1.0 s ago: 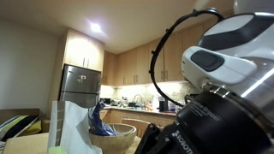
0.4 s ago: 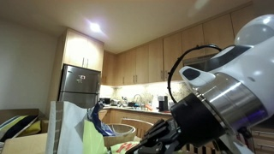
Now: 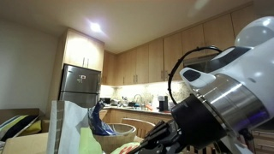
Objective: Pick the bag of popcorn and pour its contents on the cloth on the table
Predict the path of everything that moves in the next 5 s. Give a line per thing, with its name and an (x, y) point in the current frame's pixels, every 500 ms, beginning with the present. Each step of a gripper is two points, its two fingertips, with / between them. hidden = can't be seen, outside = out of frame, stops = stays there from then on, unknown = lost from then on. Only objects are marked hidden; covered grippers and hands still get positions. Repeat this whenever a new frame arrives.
green popcorn bag: (105, 150) (112, 148) (116, 141) (120, 134) (122, 129) (113, 123) (106, 112) (123, 98) (126, 90) (130, 92) (125, 85)
gripper: outside outside (100, 117)/(100, 117) (107, 92)/(106, 92) (107, 93)/(107, 93) (108, 73)/(108, 73) (116, 57)/(116, 57) (127, 46)/(127, 46) (135, 40)/(134, 40) stops

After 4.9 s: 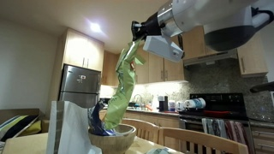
green popcorn bag: (123, 85) (135, 85) (134, 87) (133, 89) (132, 91) (131, 93) (130, 95) (128, 102) (136, 115) (150, 126) (158, 138)
gripper: (133, 40)/(133, 40) (135, 45)/(135, 45) (133, 46)/(133, 46) (133, 53)/(133, 53) (131, 54)/(130, 54) (128, 58)/(128, 58) (129, 59)/(129, 59) (128, 64)/(127, 64) (129, 66)/(123, 67) (134, 64)/(119, 66) (134, 60)/(119, 62)

